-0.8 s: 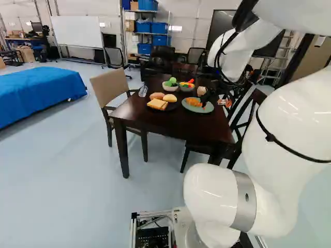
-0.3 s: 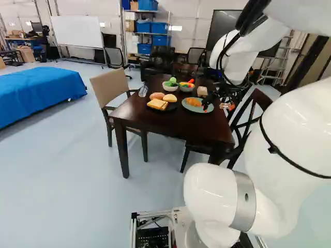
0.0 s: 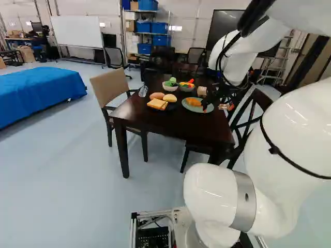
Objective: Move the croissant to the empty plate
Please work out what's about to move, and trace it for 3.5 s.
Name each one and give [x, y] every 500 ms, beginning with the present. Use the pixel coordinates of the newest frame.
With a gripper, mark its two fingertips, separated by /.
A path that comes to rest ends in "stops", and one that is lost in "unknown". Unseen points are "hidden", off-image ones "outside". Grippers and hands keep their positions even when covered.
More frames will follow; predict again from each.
robot's right gripper: [205, 112]/[228, 110] [202, 112]/[225, 110] [197, 113]/[219, 110] [191, 113]/[213, 111] [184, 113]/[205, 111] [178, 113]/[199, 112] [174, 113]/[196, 113] [172, 114]/[194, 113]

